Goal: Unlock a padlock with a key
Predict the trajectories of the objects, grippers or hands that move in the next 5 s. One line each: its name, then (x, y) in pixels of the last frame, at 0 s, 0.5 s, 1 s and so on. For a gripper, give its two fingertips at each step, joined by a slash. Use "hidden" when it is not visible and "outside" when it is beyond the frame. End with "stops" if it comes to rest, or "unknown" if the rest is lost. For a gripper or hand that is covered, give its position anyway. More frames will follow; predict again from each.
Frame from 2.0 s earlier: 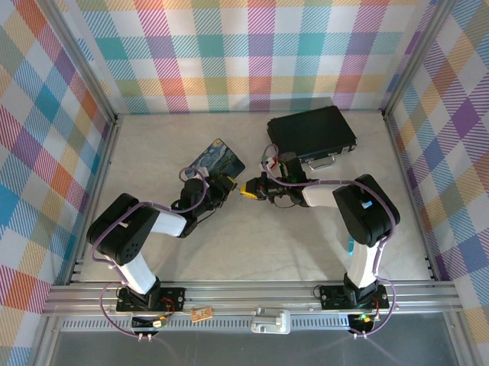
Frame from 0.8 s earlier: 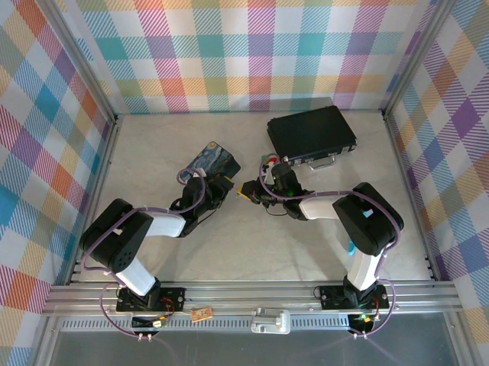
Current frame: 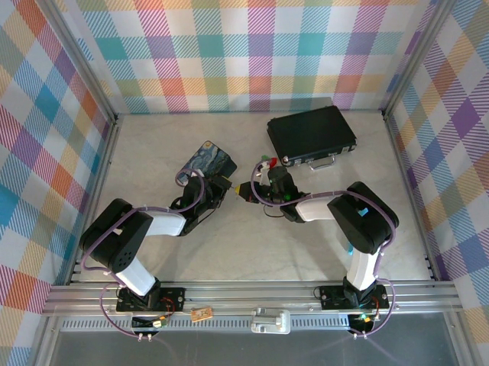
small silver keys on a ring: (235, 191) (233, 191) (231, 192) (232, 192) (232, 191) (231, 192) (230, 194) (230, 194) (236, 194) (242, 194) (248, 195)
robot's left gripper: (229, 180)/(230, 178) (226, 179)/(227, 177) (224, 180)/(225, 178) (226, 178)/(227, 177) (225, 179)/(226, 177) (221, 180)/(223, 178) (221, 180)/(222, 178) (221, 182)/(223, 181) (226, 181)/(227, 179) (228, 178)/(229, 176) (226, 189)/(228, 188)
robot's right gripper: (238, 186)/(238, 186) (235, 185)/(235, 185) (233, 187)/(233, 187) (235, 186)/(235, 186) (234, 187)/(234, 187) (230, 187)/(230, 187) (229, 187)/(229, 187) (233, 189)/(233, 189) (241, 188)/(241, 188) (246, 190)/(246, 190) (254, 188)/(254, 188)

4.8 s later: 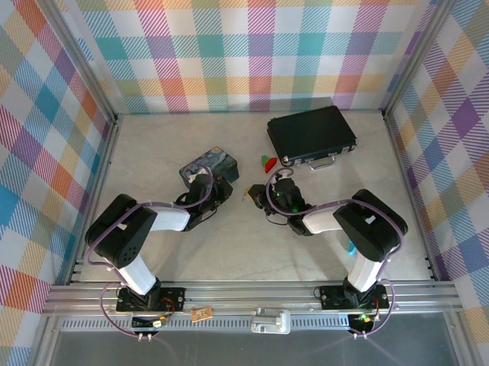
small black padlock: (226, 188) (224, 195) (224, 200) (226, 198) (224, 196) (225, 192) (228, 187) stops
small silver keys on a ring: (245, 194) (253, 195) (259, 196) (261, 195) (260, 196) (255, 198) (247, 198) (242, 196) (242, 193) (241, 191) (240, 187)
robot's left gripper: (228, 183)/(229, 181) (224, 191)/(226, 190) (218, 195)/(228, 194) (217, 194)/(228, 191) (219, 190)/(223, 188) (225, 184)/(227, 183) (228, 181)/(230, 179) stops
robot's right gripper: (250, 187)/(250, 187) (258, 191)/(258, 191) (263, 190)/(263, 190) (265, 191)/(265, 191) (265, 191)/(265, 191) (259, 192)/(259, 192) (248, 194)/(248, 194) (248, 189)/(248, 190) (246, 188)/(246, 188) (246, 188)/(246, 188) (245, 183)/(245, 183)

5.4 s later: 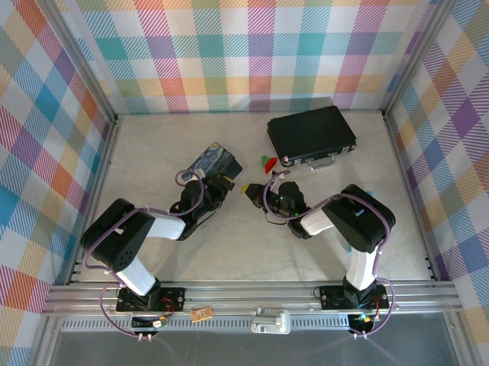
small black padlock: (229, 184) (228, 183) (228, 183) (226, 182) (228, 181) (228, 181) (228, 183) (228, 186) (227, 189) (224, 195) (221, 200)
small silver keys on a ring: (241, 190) (239, 190) (238, 190) (238, 188) (239, 188) (235, 185) (235, 187) (235, 190) (235, 193) (234, 200) (232, 206)
robot's left gripper: (229, 178)/(230, 176) (229, 178)/(229, 176) (229, 178)/(230, 176) (228, 178)/(229, 176) (229, 176)/(230, 175) (230, 176)/(230, 174) (232, 176)/(233, 175) (231, 173)/(232, 172) (230, 179)/(231, 179) (224, 188)/(226, 187) (221, 193)/(223, 191)
robot's right gripper: (245, 185)/(245, 185) (243, 186)/(243, 186) (242, 186)/(242, 186) (240, 183)/(240, 183) (242, 183)/(242, 183) (237, 180)/(237, 180) (239, 183)/(239, 183) (237, 181)/(237, 181) (239, 188)/(239, 188) (243, 184)/(245, 192) (249, 181)/(257, 185)

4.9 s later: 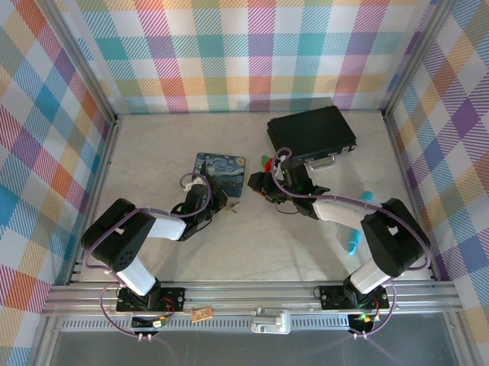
blue Starry Night tin box: (219, 174) (217, 176) (216, 175) (211, 168) stops
small black padlock: (222, 200) (220, 200) (220, 197) (221, 191) stops
small silver keys on a ring: (232, 206) (232, 206) (231, 205) (229, 200) (226, 199) (225, 198) (224, 199) (224, 204) (225, 205) (225, 201) (225, 201)
robot's left gripper: (222, 191)/(223, 190) (213, 193)/(222, 188) (180, 186)/(192, 175) (180, 191)/(192, 180) (181, 193)/(192, 182) (180, 190)/(191, 179) (179, 189)/(190, 178) (188, 193)/(195, 185) (203, 190)/(208, 185) (212, 185)/(215, 181) (214, 181)/(215, 180)
robot's right gripper: (248, 180)/(256, 185) (243, 192)/(253, 192) (221, 194)/(234, 192) (218, 178)/(232, 173) (218, 192)/(229, 179) (220, 194)/(229, 181) (224, 194)/(230, 184) (224, 193)/(226, 190) (220, 199)/(221, 197) stops

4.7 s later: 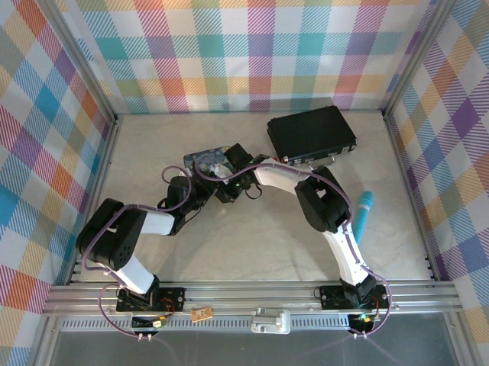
small black padlock: (219, 191) (219, 191) (219, 191) (218, 190) (217, 190) (212, 189) (204, 187) (205, 192) (220, 205) (235, 219) (240, 217)
small silver keys on a ring: (225, 201) (225, 201) (225, 201) (224, 201) (223, 200) (220, 198) (214, 193) (214, 197) (226, 212) (238, 227) (241, 226)
robot's left gripper: (213, 181)/(216, 177) (215, 182)/(215, 182) (215, 181)/(215, 181) (213, 180)/(213, 180) (212, 180)/(212, 180) (204, 180)/(204, 180) (197, 178)/(197, 178) (187, 177)/(187, 177) (195, 183)/(195, 182) (237, 203)/(237, 203) (239, 198)/(254, 197)
robot's right gripper: (219, 197)/(220, 195) (220, 198)/(221, 197) (217, 194)/(228, 187) (229, 162)/(248, 158) (222, 159)/(240, 158) (224, 161)/(238, 163) (227, 161)/(239, 165) (229, 158)/(244, 161) (249, 158)/(271, 156) (289, 186)/(315, 184) (319, 180)/(347, 182)

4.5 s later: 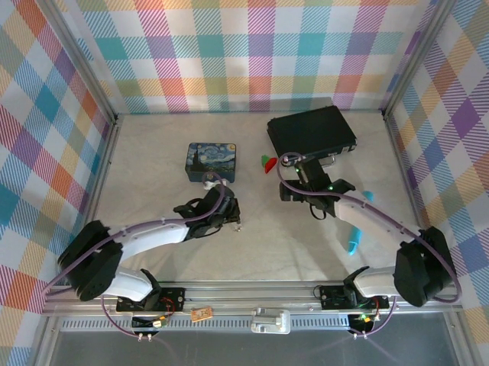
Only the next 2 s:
small black padlock: (235, 219) (240, 217) (244, 214) (248, 212) (248, 212)
small silver keys on a ring: (238, 227) (241, 226) (245, 225) (249, 223) (249, 223)
robot's left gripper: (237, 203)/(237, 203) (239, 198)/(254, 197) (186, 170)/(214, 164) (132, 186)/(159, 176) (141, 186)/(167, 180)
robot's right gripper: (289, 186)/(315, 184) (319, 181)/(346, 183) (324, 181)/(350, 181) (329, 175)/(355, 177) (328, 172)/(354, 174)

